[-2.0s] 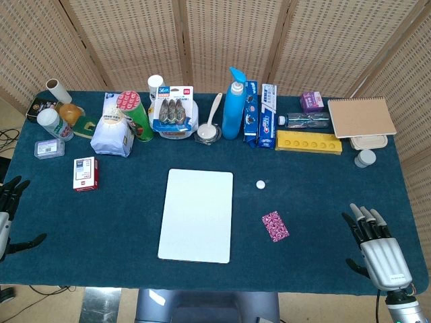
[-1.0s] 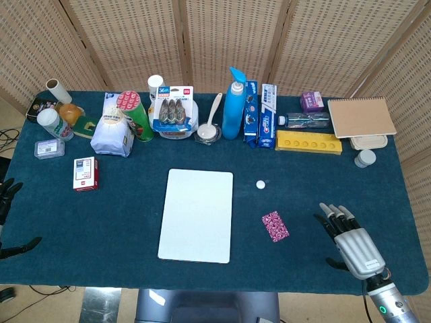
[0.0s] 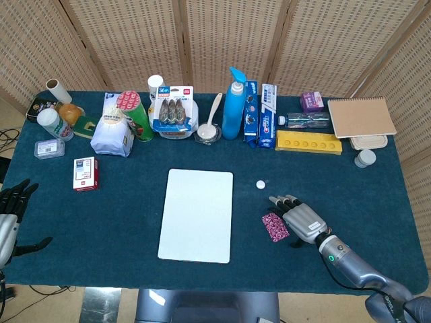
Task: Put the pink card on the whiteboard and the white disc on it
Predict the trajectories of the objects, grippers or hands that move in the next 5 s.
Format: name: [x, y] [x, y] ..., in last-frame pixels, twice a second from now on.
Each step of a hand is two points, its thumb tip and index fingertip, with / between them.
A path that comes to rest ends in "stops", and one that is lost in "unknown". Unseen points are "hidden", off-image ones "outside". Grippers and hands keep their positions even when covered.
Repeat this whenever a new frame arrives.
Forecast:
pink patterned card: [275, 226] [275, 226] [275, 226] [275, 226] [275, 226] [276, 227] [272, 227] [260, 225] [237, 222] [207, 215] [206, 203]
left robot hand: [52, 238]/[38, 184] [53, 239]/[40, 186] [52, 239]/[39, 185] [52, 239]/[38, 185] [52, 240]/[39, 186] [52, 240]/[39, 186] [52, 240]/[39, 186] [50, 240]/[36, 185] [46, 240]/[31, 185] [43, 239]/[28, 184] [37, 237]/[19, 181]
right robot hand: [290, 245]/[269, 209] [284, 241]/[263, 207] [283, 241]/[260, 209] [282, 240]/[261, 208] [283, 240]/[263, 210] [283, 240]/[264, 212] [278, 240]/[260, 212] [267, 238]/[248, 210] [242, 234]/[226, 211] [211, 226]/[199, 205] [213, 220]/[198, 186]

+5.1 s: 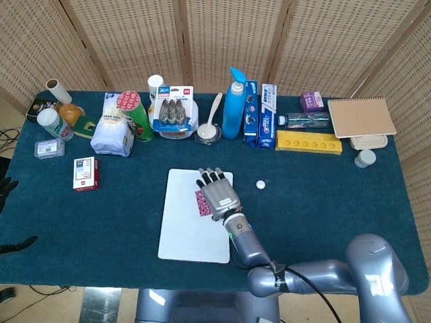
small white disc: [261, 184] hidden [261, 184] [261, 184] [261, 184] [261, 184] [260, 185] [259, 186] [252, 187] [225, 196] [206, 203]
left robot hand: [36, 237]/[18, 181] [39, 237]/[21, 182] [45, 238]/[30, 184] [47, 238]/[32, 184] [48, 238]/[35, 184] [49, 238]/[36, 184] [50, 239]/[37, 185] [50, 239]/[36, 185] [50, 240]/[37, 185] [49, 241]/[37, 187] [48, 243]/[37, 188]
right robot hand: [213, 219]/[198, 183] [237, 207]/[226, 178] [263, 191]/[258, 169] [266, 193]/[263, 173] [264, 193]/[261, 176] [263, 192]/[260, 178] [262, 191]/[260, 180] [261, 192]/[258, 180] [254, 194]/[251, 182] [228, 202]/[223, 190] [209, 209]/[204, 197]

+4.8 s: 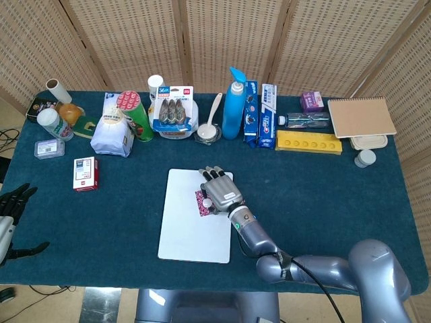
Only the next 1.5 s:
right robot hand: [211, 209]/[205, 196] [207, 210]/[202, 197] [208, 215]/[195, 179] [237, 203]/[223, 161]

